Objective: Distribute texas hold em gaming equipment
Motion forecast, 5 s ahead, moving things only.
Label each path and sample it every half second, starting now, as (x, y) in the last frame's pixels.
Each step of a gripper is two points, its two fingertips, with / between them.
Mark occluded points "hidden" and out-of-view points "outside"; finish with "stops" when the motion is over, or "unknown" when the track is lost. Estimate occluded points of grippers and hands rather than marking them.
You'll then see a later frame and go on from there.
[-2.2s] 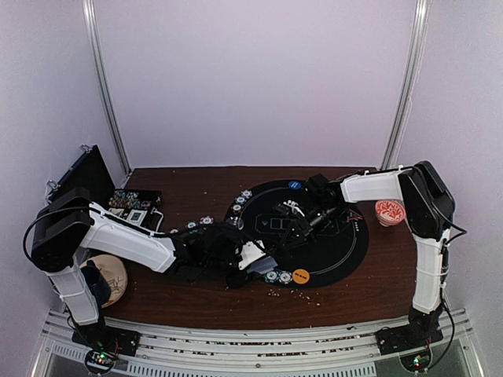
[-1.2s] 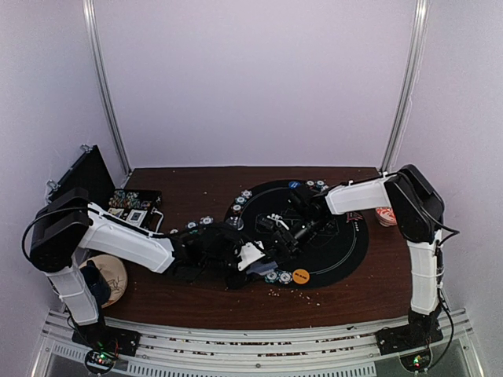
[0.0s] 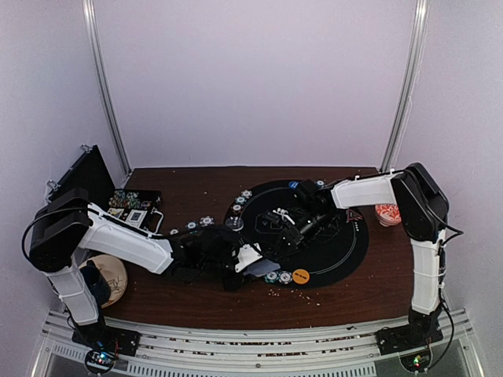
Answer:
deck of blue-backed cards: (259, 268) (255, 266) (252, 260) (249, 254) (247, 249) (246, 243) (246, 244) (246, 244) (246, 246) (247, 249) (248, 252)
blue-backed playing card: (264, 266) (277, 244) (279, 223) (265, 224) (248, 229) hidden hidden hidden hidden hidden hidden
left gripper: (262, 257)/(255, 275) (261, 254)/(253, 273) (258, 249)/(251, 268) (254, 240)/(248, 261) (251, 233)/(246, 256) (249, 228)/(244, 251) (249, 228)/(244, 251) (249, 229)/(244, 252) (250, 229)/(245, 254) (251, 233)/(245, 257) (253, 235)/(247, 260)
right gripper: (274, 258)/(277, 261) (284, 237)/(286, 240) (288, 216)/(290, 219) (274, 220)/(275, 223) (257, 225)/(258, 227) (248, 228)/(249, 230) (249, 233)/(251, 236) (247, 230)/(251, 235) (251, 225)/(255, 231) (265, 216)/(270, 222) (262, 230)/(268, 238)

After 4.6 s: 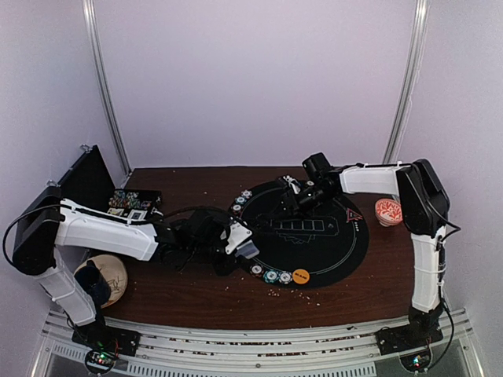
deck of blue-backed cards: (247, 250) (248, 252) (250, 254) (252, 256) stops
blue-backed playing card: hidden hidden hidden (253, 255) (253, 255) (254, 254) (257, 252) (259, 253) (261, 256) (262, 256) (276, 232)
left gripper: (251, 233)/(245, 258) (253, 236)/(247, 260) (255, 236)/(248, 261) (256, 238)/(249, 263) stops
right gripper: (267, 215)/(272, 221) (261, 232)/(267, 240) (256, 239)/(263, 248) (254, 246)/(260, 253) (254, 249)/(258, 254) (258, 247)/(261, 250) (263, 243)/(266, 245) (265, 243)/(267, 245) (265, 245)/(267, 248) (265, 246)/(268, 249) (282, 223)/(285, 225)

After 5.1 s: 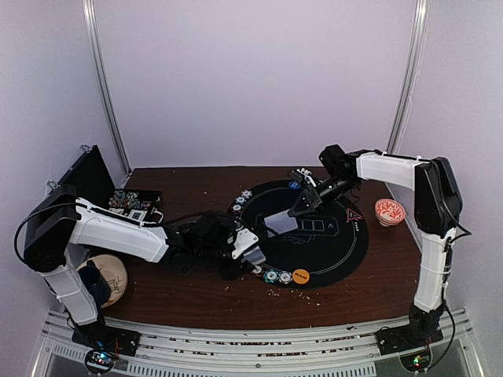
deck of blue-backed cards: (252, 256) (251, 253) (249, 250) stops
blue-backed playing card: (281, 223) (284, 198) (286, 177) (285, 182) (280, 188) stops
left gripper: (258, 240)/(251, 264) (256, 237)/(249, 261) (254, 234)/(247, 258) (252, 234)/(244, 257) (253, 235)/(244, 258) (253, 235)/(244, 258) (253, 234)/(244, 258) stops
right gripper: (288, 214)/(291, 216) (291, 192)/(293, 194) (294, 174)/(296, 177) (292, 179)/(293, 182) (288, 186)/(289, 189) (287, 191)/(288, 193) (286, 187)/(288, 190) (285, 186)/(288, 190) (287, 177)/(293, 183) (278, 192)/(284, 199) (265, 216)/(272, 224)

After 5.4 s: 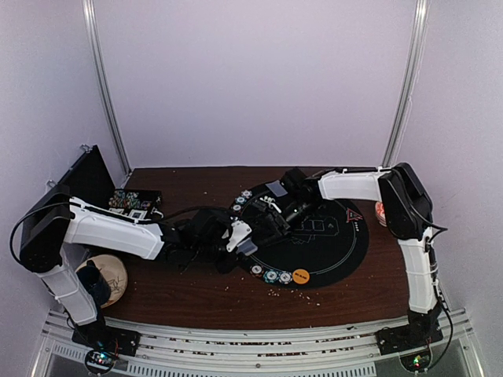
blue-backed playing card: hidden hidden (244, 248) (245, 246) (248, 245) (253, 243) (264, 236) (296, 228) (321, 243) (333, 261) (332, 261)
right gripper: (254, 236)/(260, 246) (250, 240)/(255, 248) (245, 244)/(250, 249) (248, 242)/(250, 244) (253, 238)/(255, 240) (259, 234)/(261, 237) (271, 225)/(274, 228) (304, 216)/(307, 219) (328, 231)/(330, 233) (339, 248)/(342, 249) (335, 247)/(338, 249)

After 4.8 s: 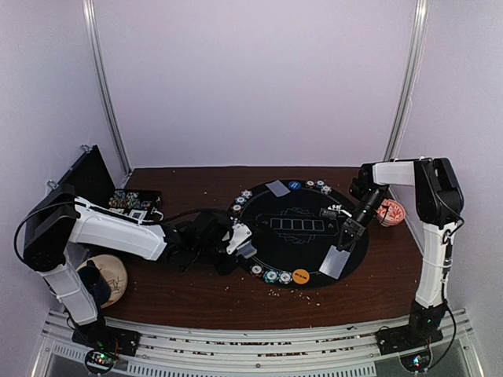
blue-backed playing card: (334, 262) (329, 259) (328, 265) (324, 270) stops
right gripper: (338, 248)/(341, 250) (331, 246)/(334, 247) (328, 252)/(331, 254) (322, 257)/(326, 258) (319, 251)/(325, 254) (302, 234)/(309, 239) (268, 228)/(275, 235) (250, 231)/(257, 239) (246, 242)/(252, 248) (249, 245)/(253, 249) (255, 244)/(257, 246)

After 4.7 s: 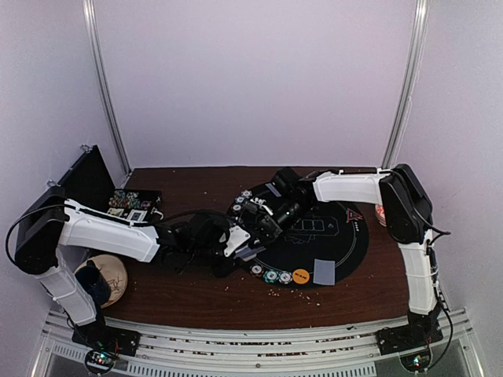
blue-backed playing card: (250, 249) (259, 244) (276, 232) (262, 231) (248, 226) hidden hidden hidden hidden hidden hidden
right gripper: (251, 246)/(255, 248) (262, 239)/(265, 241) (280, 226)/(282, 229) (269, 227)/(271, 229) (255, 223)/(257, 225) (249, 224)/(250, 227) (247, 226)/(249, 230) (245, 228)/(249, 233) (247, 225)/(251, 232) (250, 222)/(255, 229) (249, 230)/(254, 236)

